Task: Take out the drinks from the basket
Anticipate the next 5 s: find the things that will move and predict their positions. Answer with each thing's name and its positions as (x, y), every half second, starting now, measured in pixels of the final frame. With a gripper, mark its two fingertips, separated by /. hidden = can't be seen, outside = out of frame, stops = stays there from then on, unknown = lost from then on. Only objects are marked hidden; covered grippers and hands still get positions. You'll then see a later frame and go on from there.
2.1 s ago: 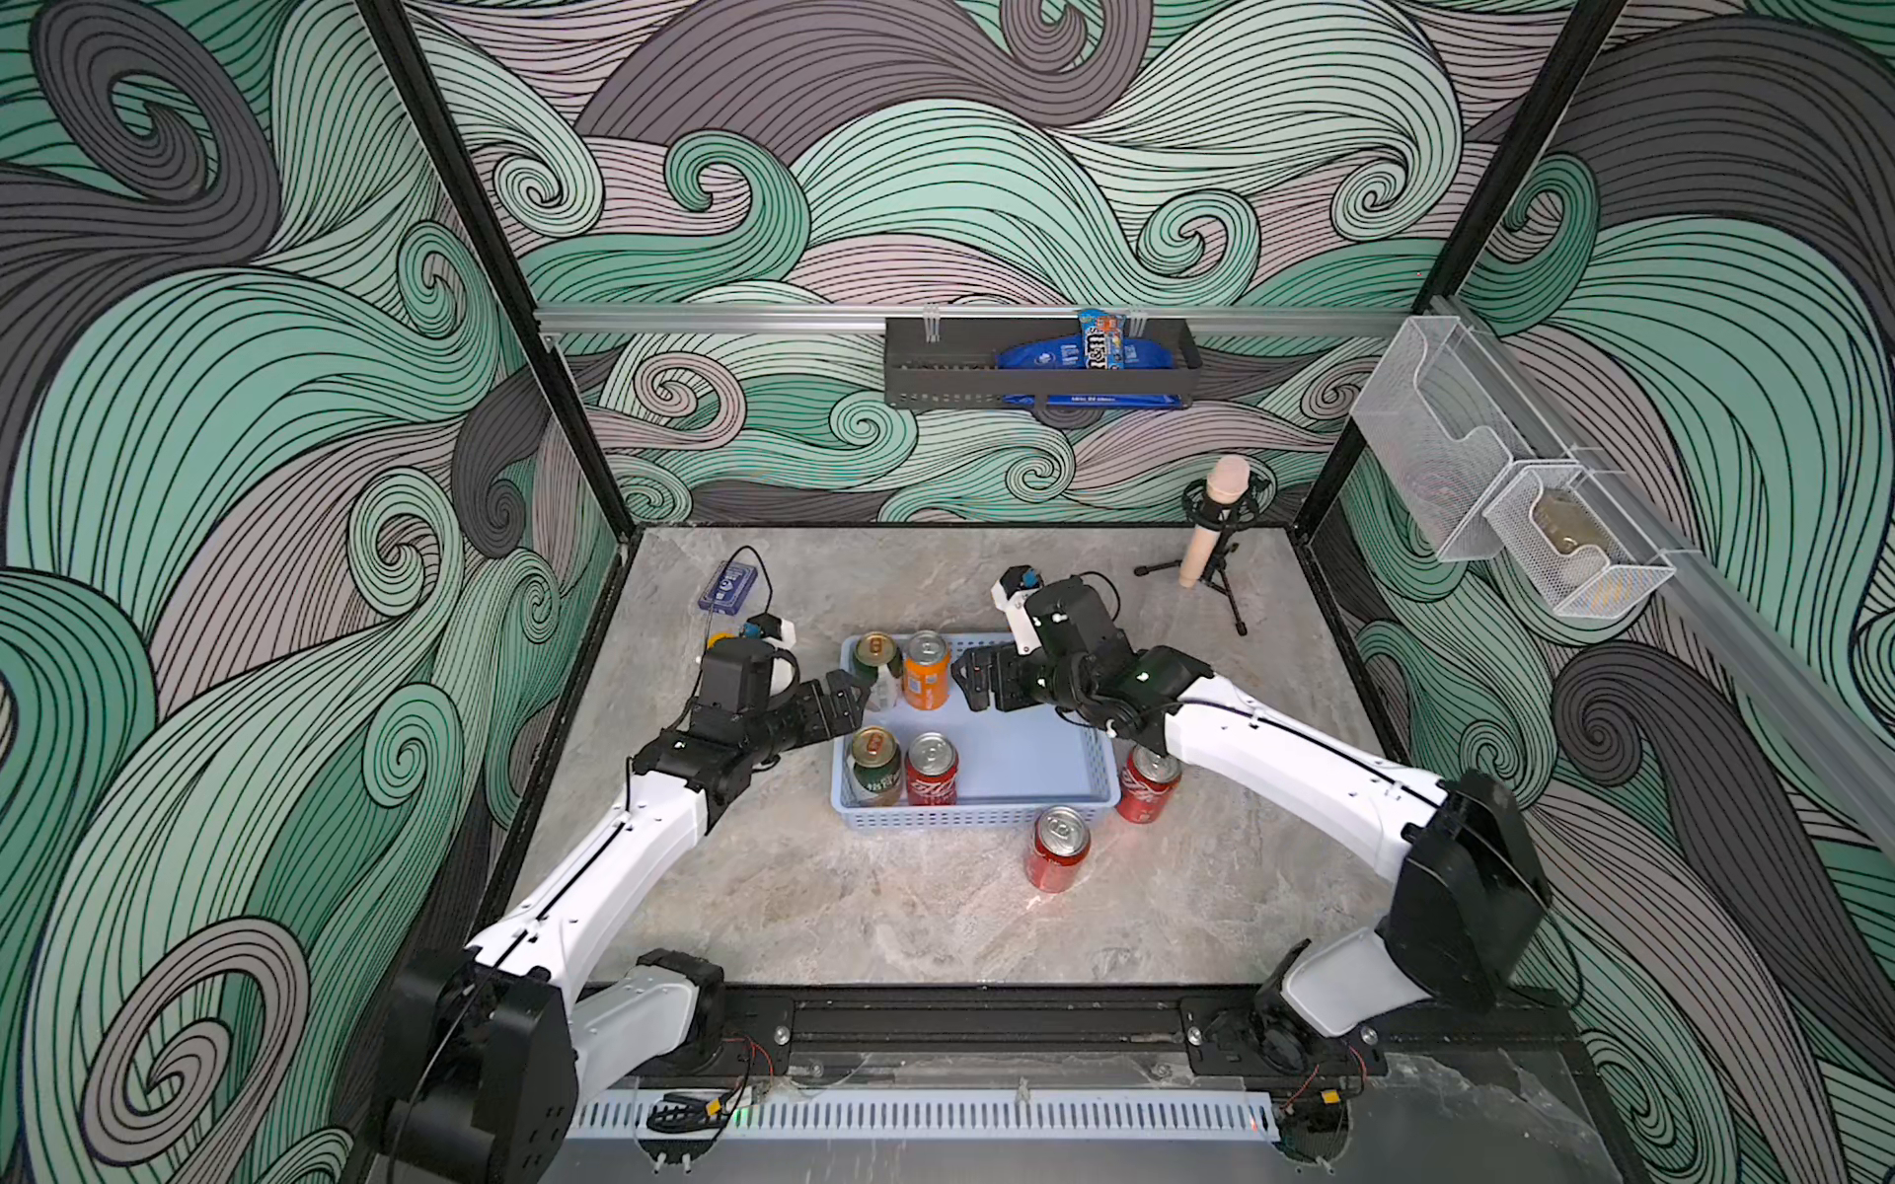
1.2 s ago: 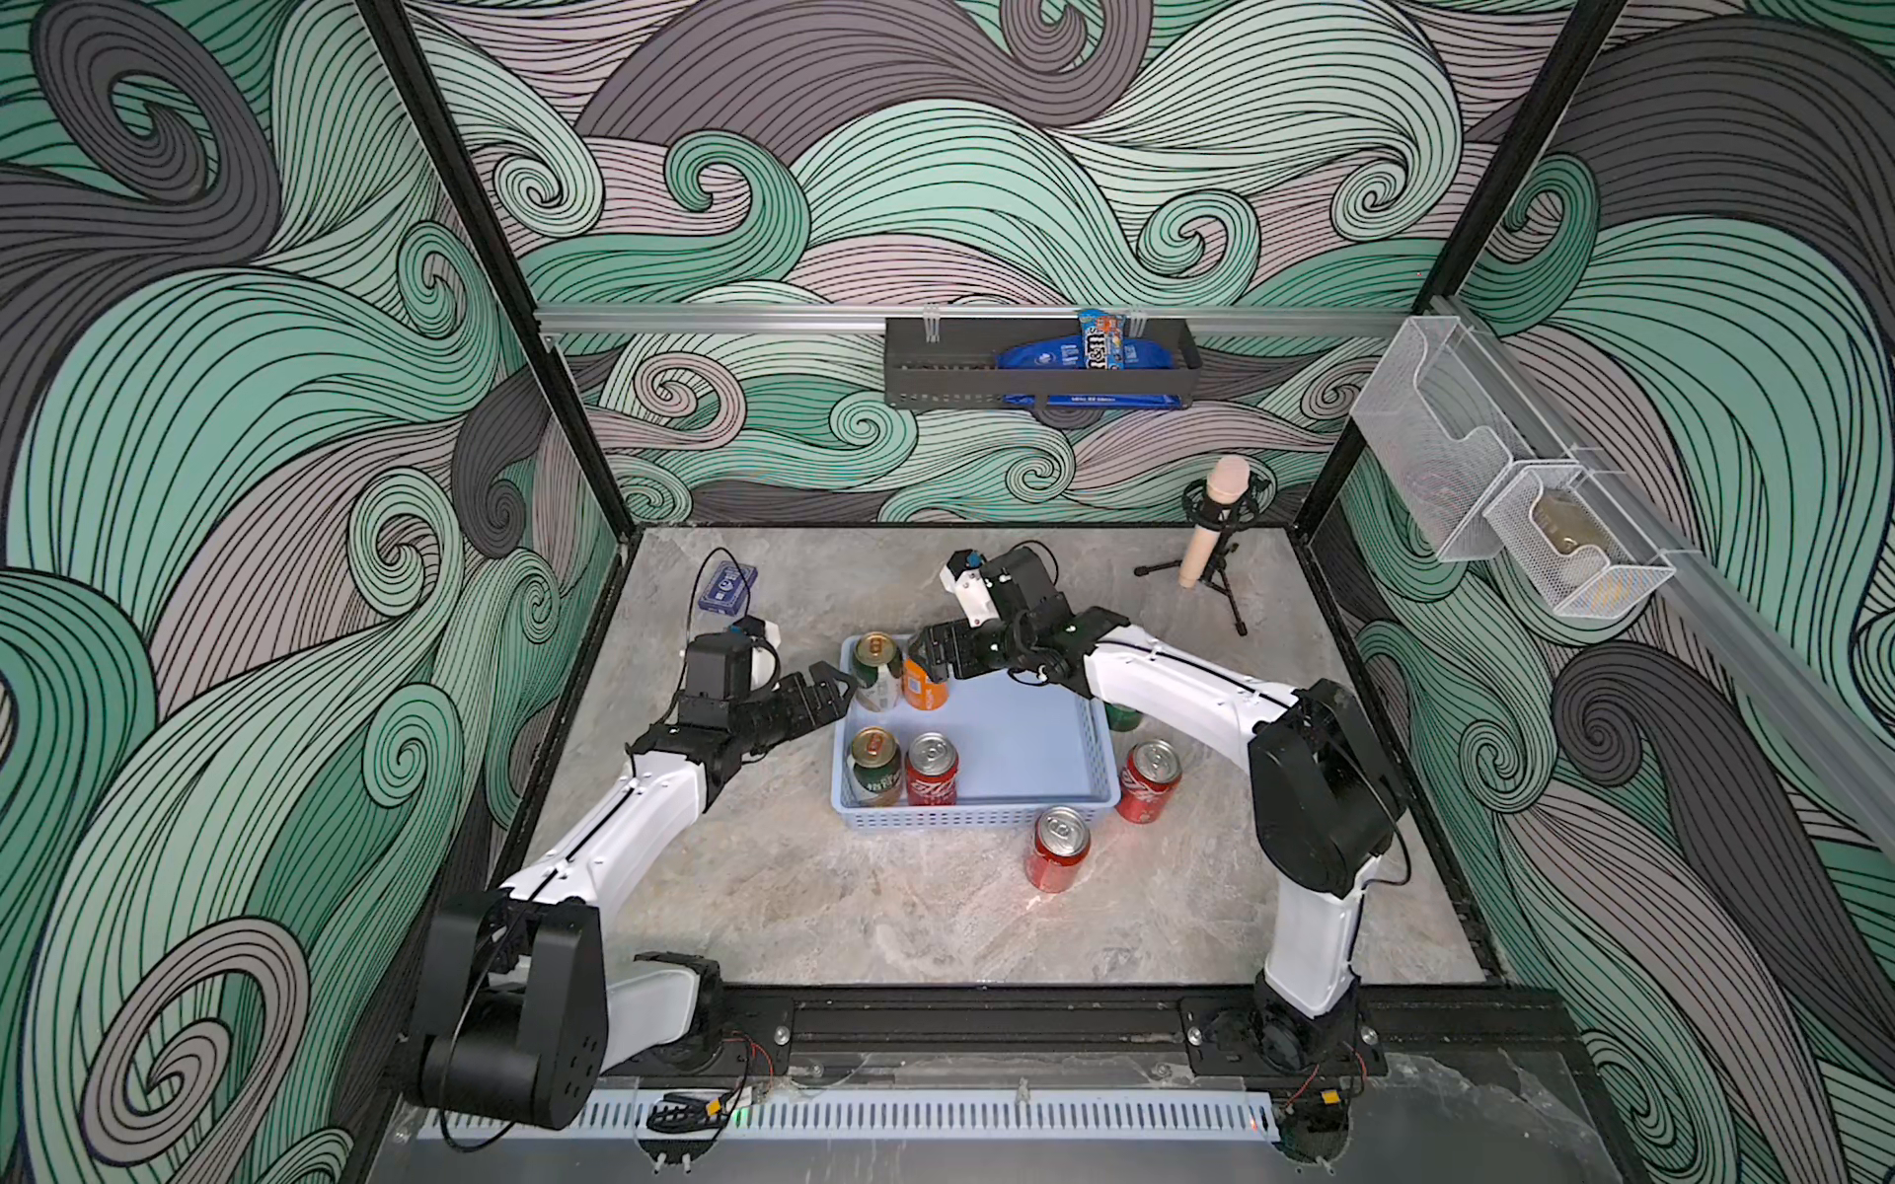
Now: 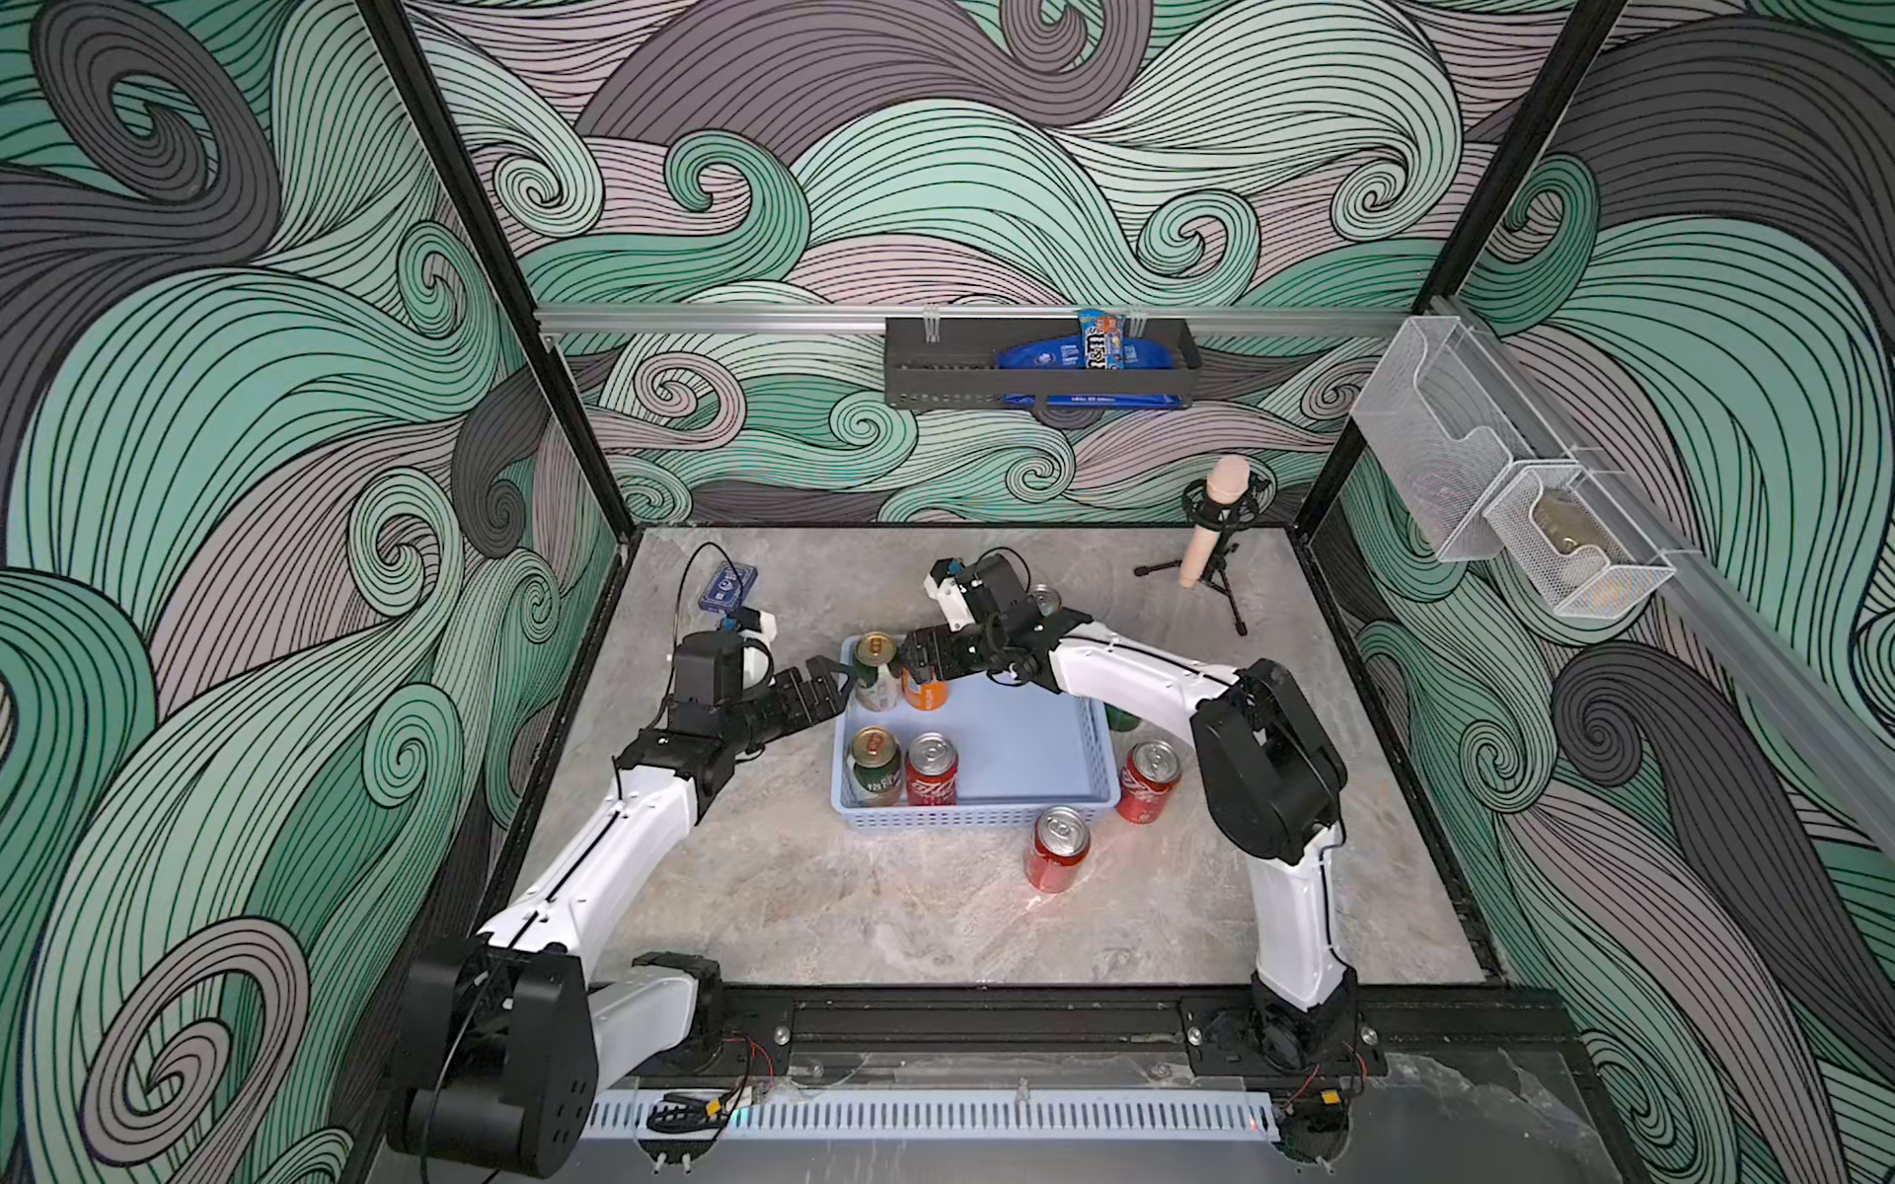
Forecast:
orange soda can: (924, 669) (930, 669) (936, 673) (942, 678) (948, 659) (956, 629) (963, 593) (969, 585) (971, 598) (971, 610) (971, 613)
left gripper: (853, 669)/(844, 702) (853, 669)/(844, 702) (853, 656)/(842, 688) (853, 642)/(841, 675) (850, 619)/(835, 654) (851, 597)/(835, 633) (854, 574)/(837, 612) stops
right gripper: (909, 678)/(897, 642) (915, 681)/(906, 648) (922, 682)/(912, 650) (930, 684)/(918, 651) (936, 668)/(924, 635) (946, 637)/(934, 604) (956, 597)/(944, 565) (959, 588)/(948, 556) (959, 601)/(950, 568) stops

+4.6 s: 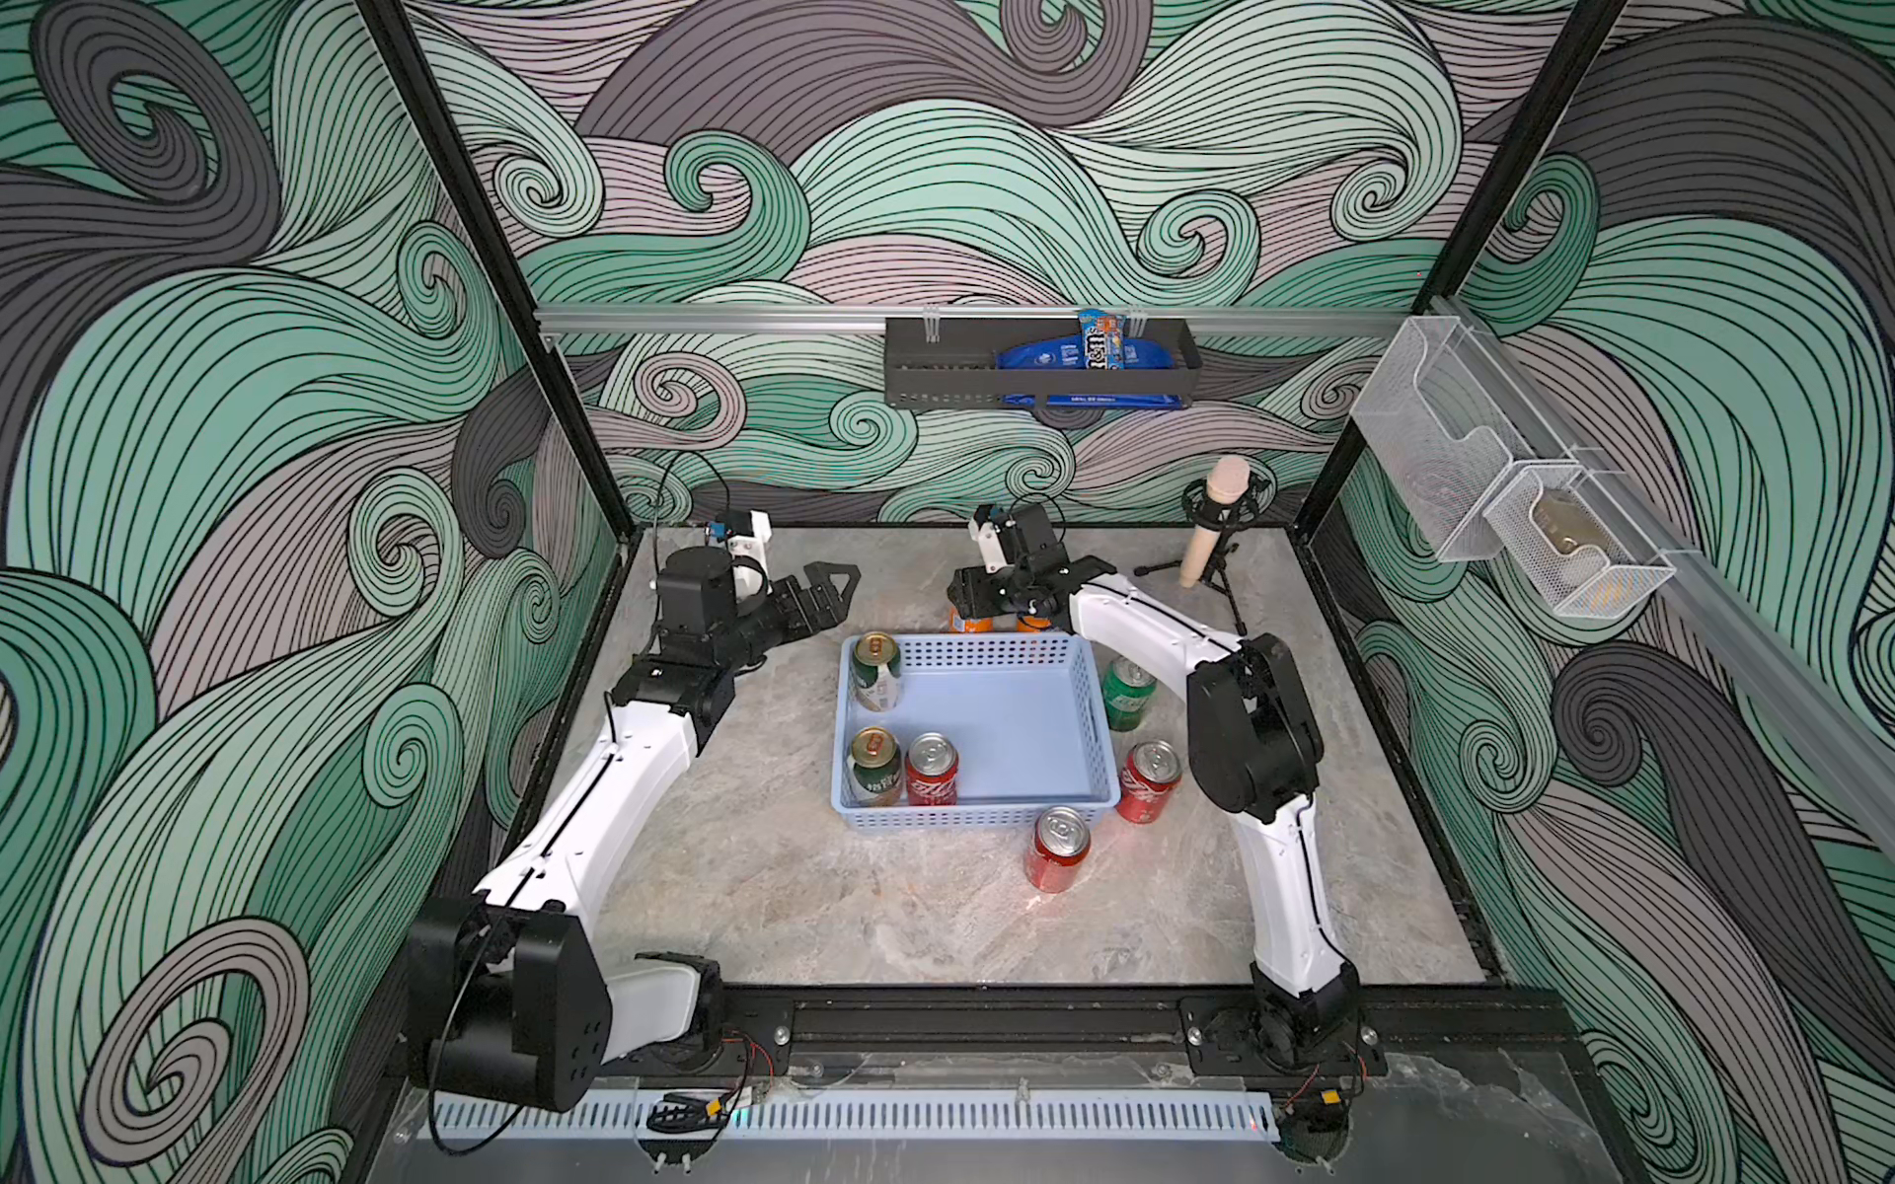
left gripper: (859, 568)/(844, 607) (862, 577)/(847, 616) (862, 581)/(848, 618) (862, 603)/(848, 636) (855, 636)/(844, 669) stops
right gripper: (959, 613)/(947, 583) (953, 613)/(942, 577) (952, 597)/(938, 561) (962, 596)/(939, 557) (977, 680)/(943, 639) (960, 721)/(921, 682) (944, 762)/(900, 723) (942, 782)/(902, 744) (938, 800)/(902, 761) (942, 802)/(908, 764) (953, 796)/(921, 761)

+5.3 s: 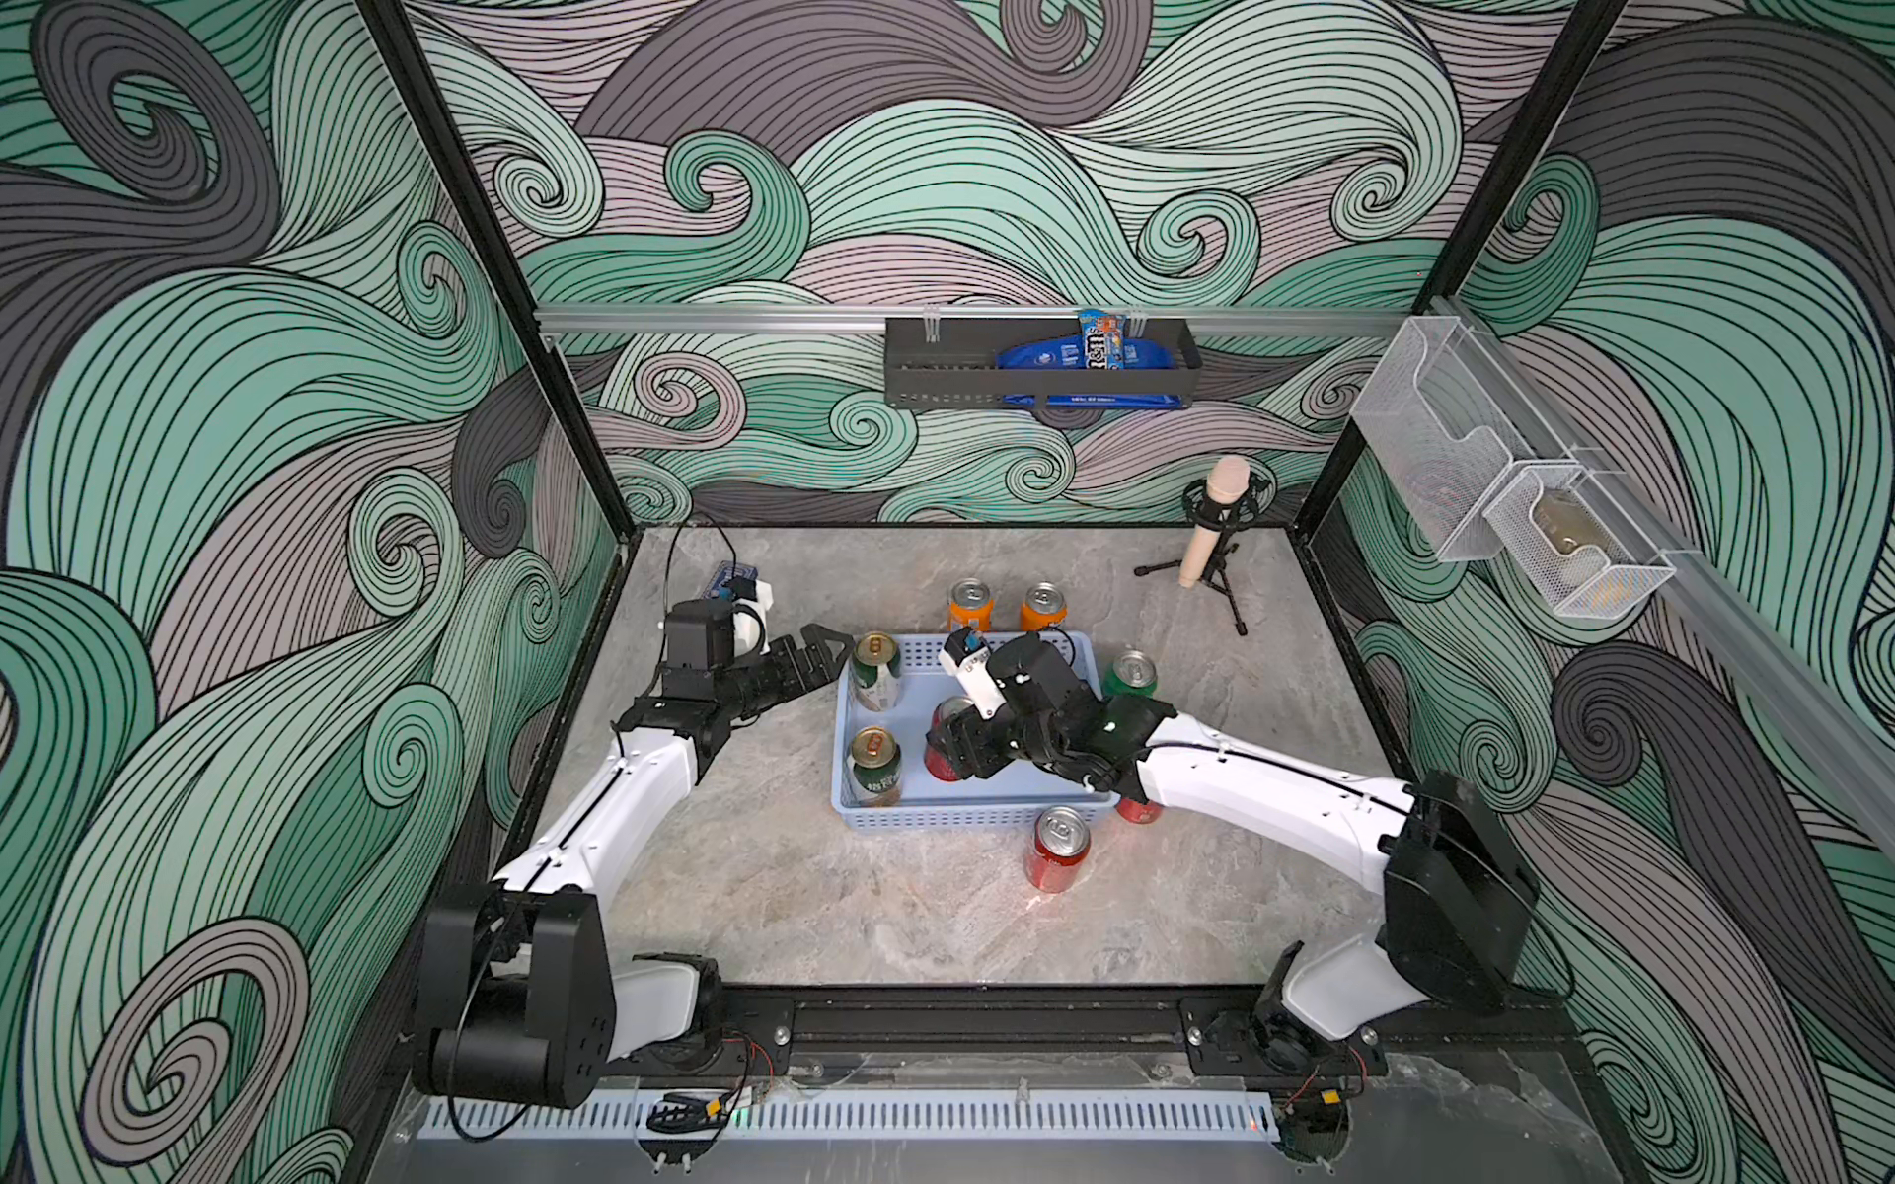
red cola can: (951, 743) (959, 726) (965, 791) (965, 827) (972, 848) (965, 858) (960, 858) (973, 869) stops
right gripper: (965, 776)/(930, 740) (979, 770)/(944, 732) (986, 833)/(947, 795) (986, 874)/(947, 835) (988, 891)/(952, 855) (979, 900)/(944, 862) (975, 900)/(939, 864) (991, 916)/(955, 878) (983, 920)/(938, 875) (969, 810)/(928, 756) (924, 728)/(896, 681)

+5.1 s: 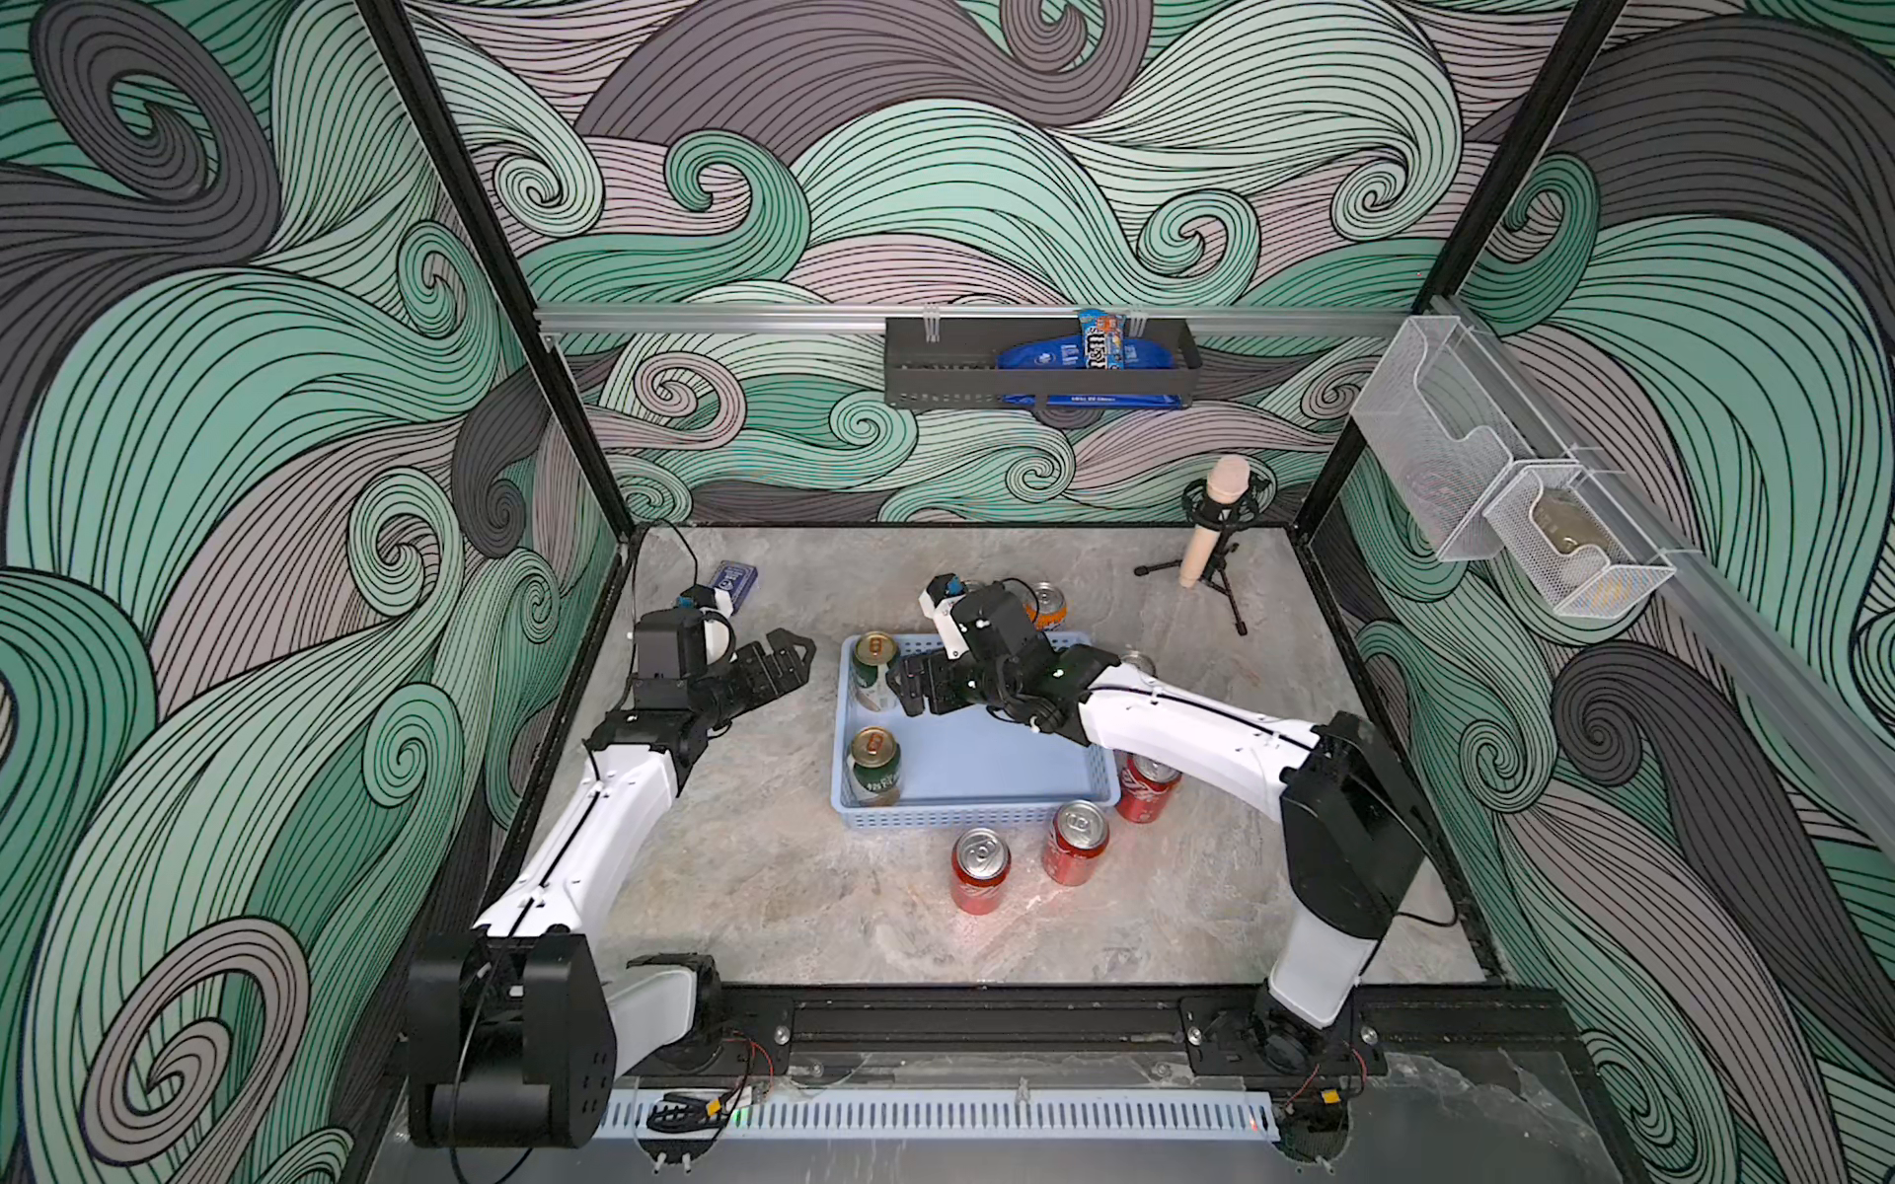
green and white can with gold lid: (876, 669) (876, 669) (876, 669) (883, 670) (896, 666) (893, 617) (900, 548) (895, 575) (894, 585) (897, 605) (897, 616)
left gripper: (817, 639)/(808, 672) (814, 639)/(802, 672) (807, 642)/(795, 672) (808, 642)/(796, 672) (810, 641)/(798, 671) (818, 632)/(802, 665) (820, 610)/(802, 642) (817, 593)/(800, 628) stops
right gripper: (909, 713)/(885, 669) (873, 696)/(859, 648) (864, 693)/(851, 651) (870, 691)/(859, 653) (882, 687)/(870, 651) (884, 641)/(869, 602) (891, 574)/(876, 536) (883, 594)/(871, 558) (885, 600)/(873, 568) (888, 620)/(876, 585) (888, 636)/(873, 601)

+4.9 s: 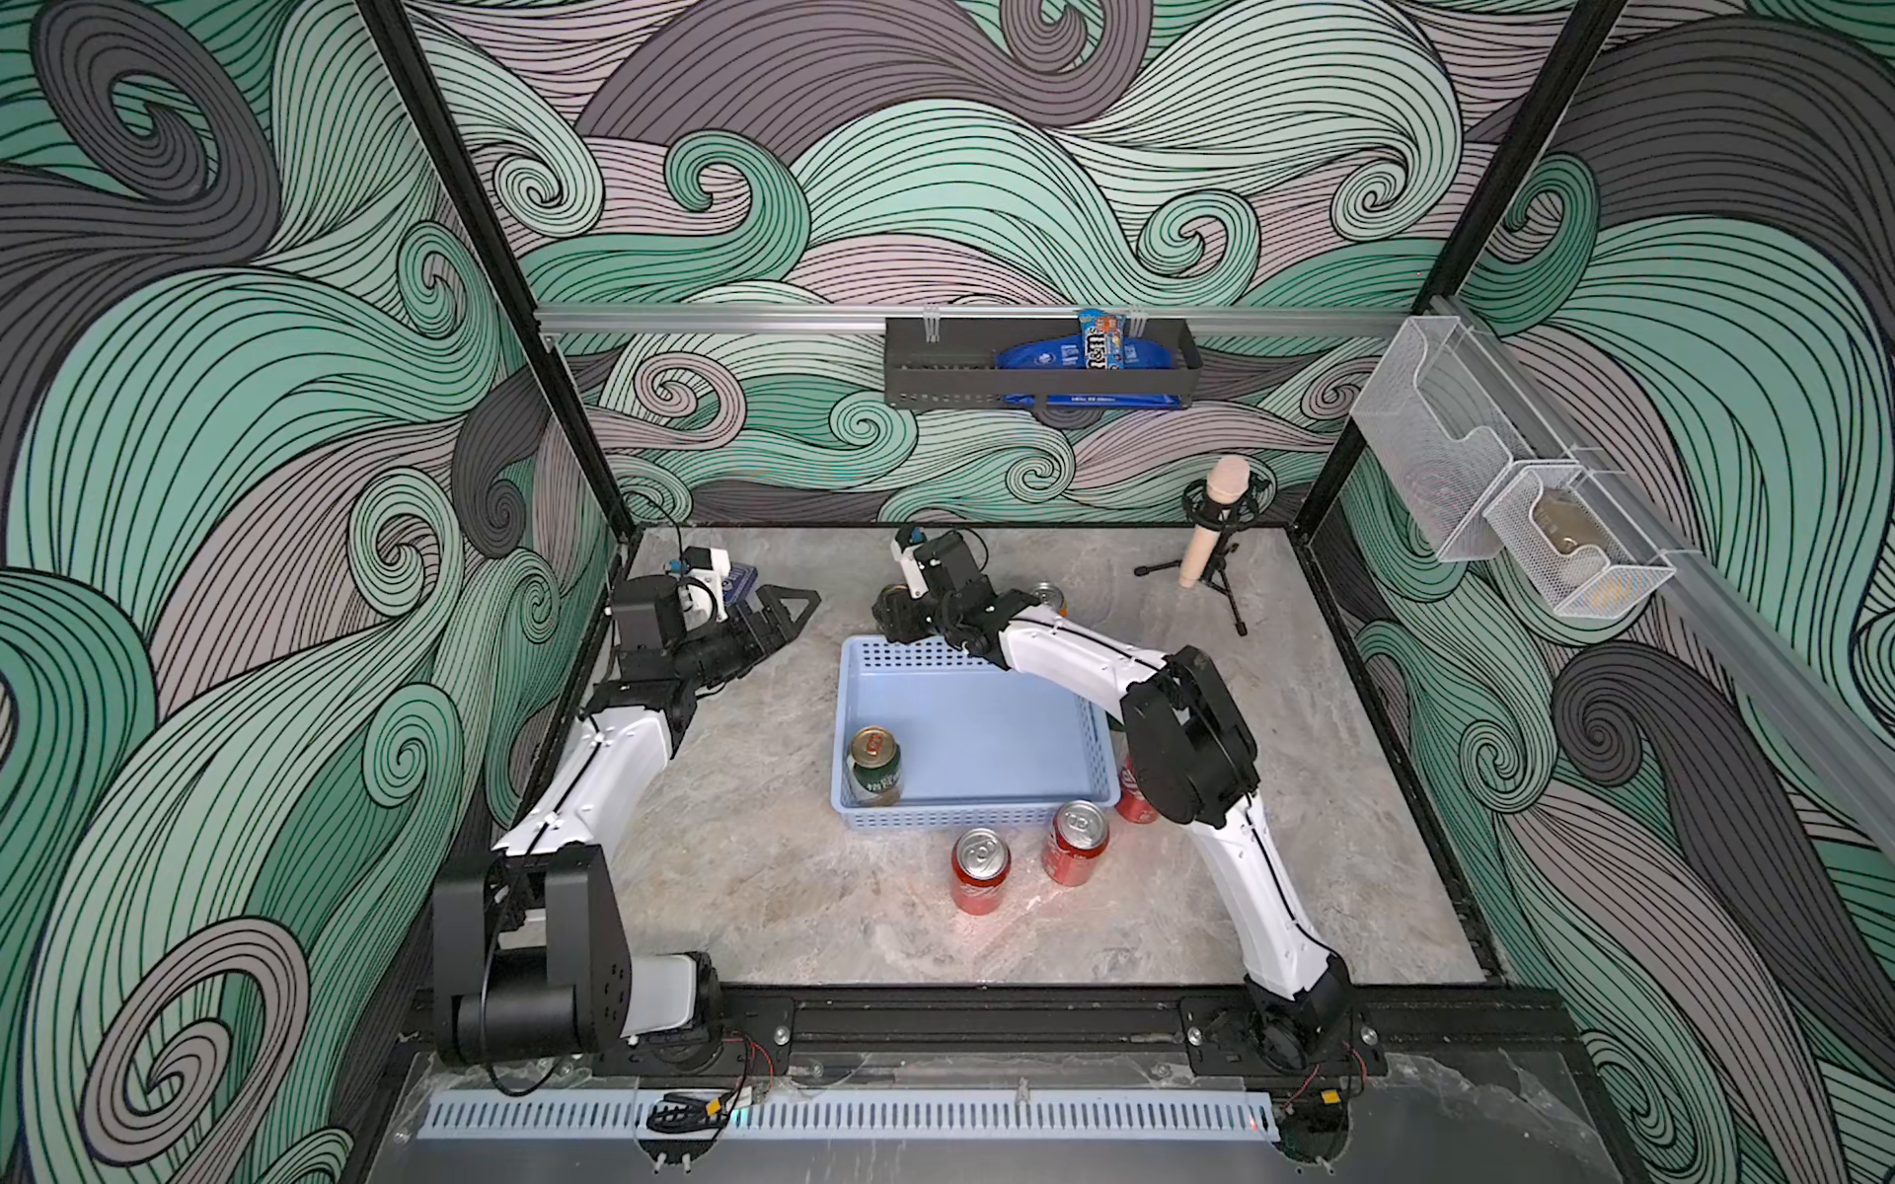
left gripper: (817, 592)/(800, 628) (819, 594)/(802, 630) (820, 595)/(802, 630) (820, 596)/(802, 632) (820, 601)/(802, 635) (837, 616)/(819, 651) (834, 630)/(821, 666) (828, 648)/(816, 684) stops
right gripper: (888, 636)/(873, 601) (888, 636)/(873, 601) (886, 638)/(870, 599) (884, 634)/(865, 594) (879, 628)/(860, 587) (905, 628)/(885, 584) (966, 703)/(932, 652) (955, 768)/(914, 714) (913, 785)/(879, 735) (892, 798)/(855, 750) (881, 810)/(845, 765)

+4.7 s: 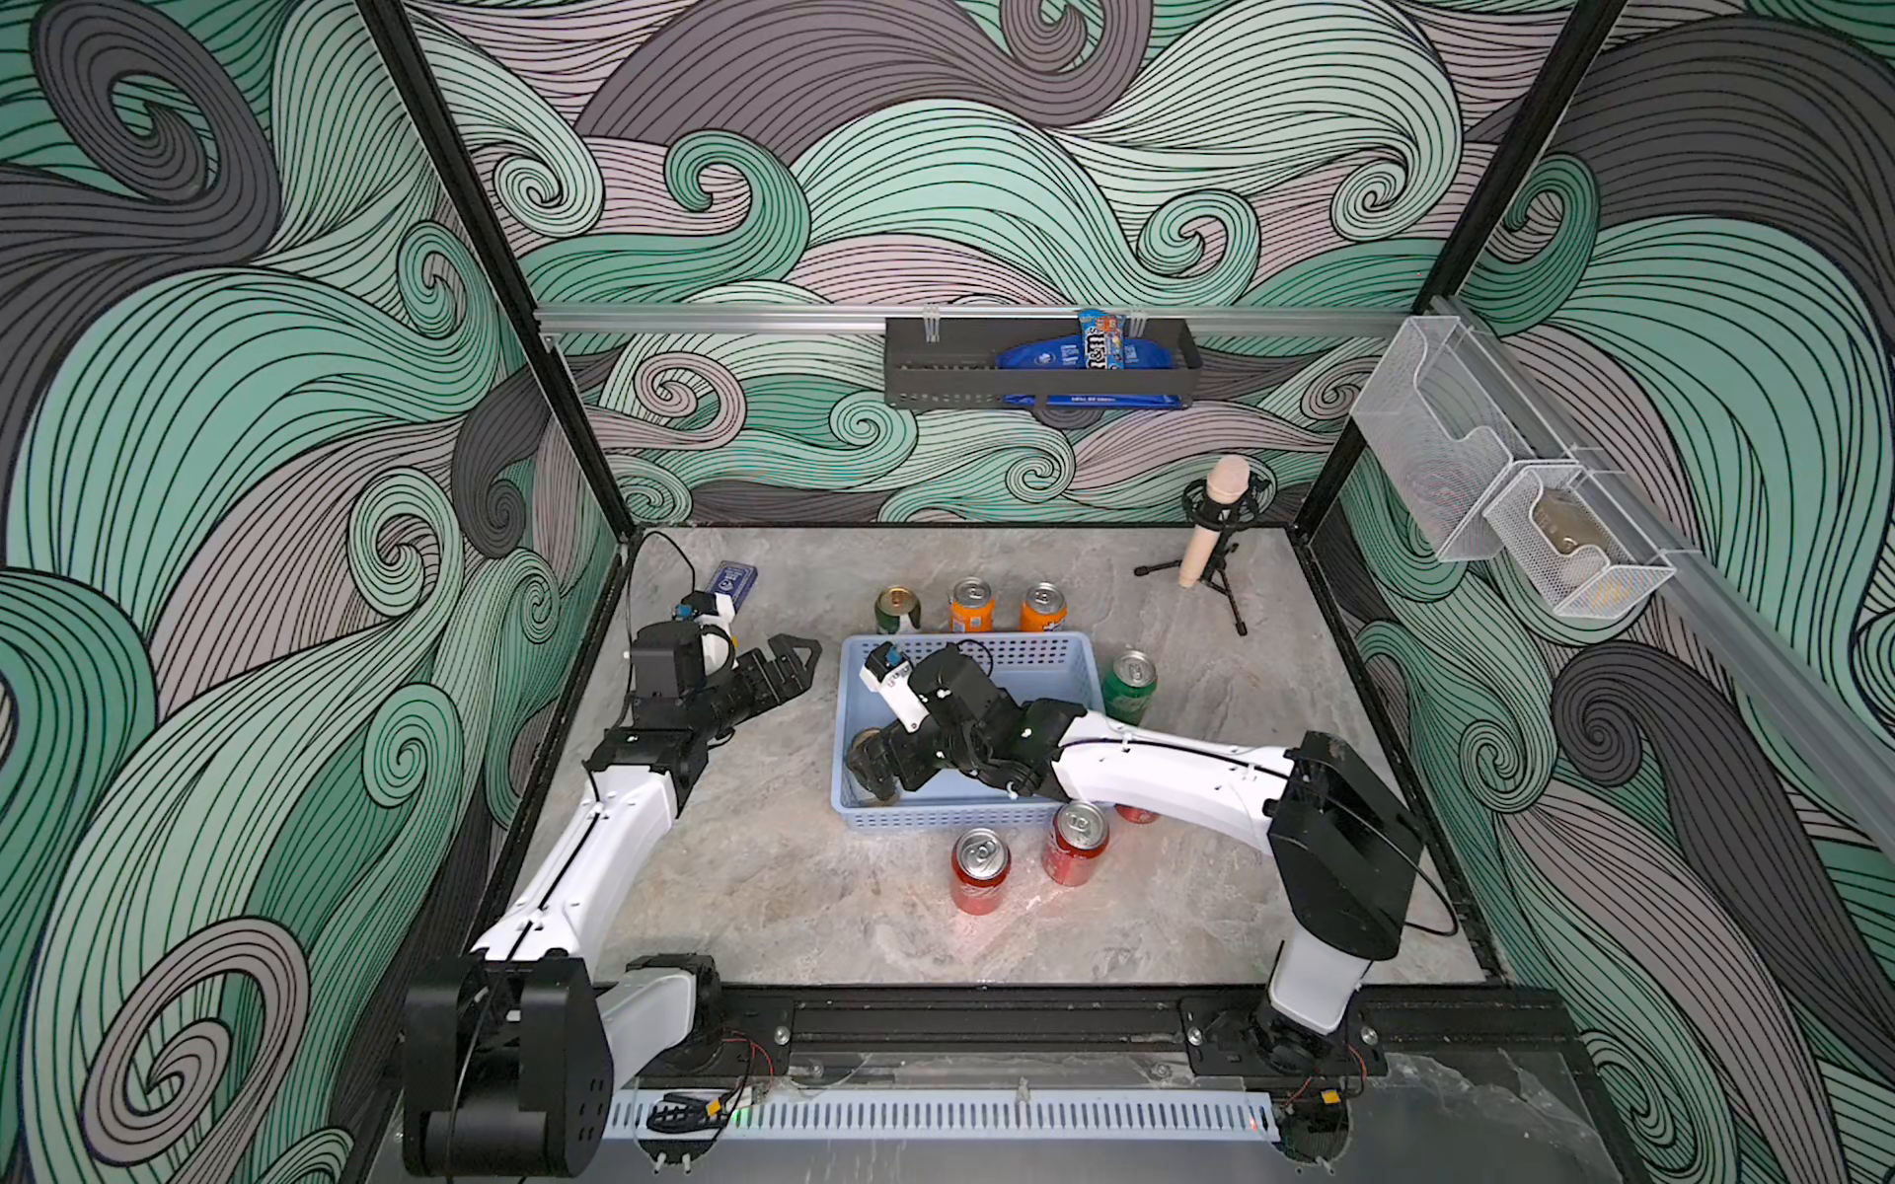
dark green can with gold lid: (873, 770) (873, 770) (873, 770) (877, 769) (881, 767) (888, 765) (893, 766) (888, 799) (871, 841) (862, 868) (864, 882)
right gripper: (885, 802)/(847, 755) (879, 814)/(844, 770) (879, 811)/(847, 773) (884, 809)/(851, 770) (890, 806)/(857, 767) (901, 806)/(865, 766) (911, 812)/(869, 768) (915, 852)/(864, 806) (898, 899)/(848, 855) (892, 924)/(841, 883) (894, 935)/(844, 897)

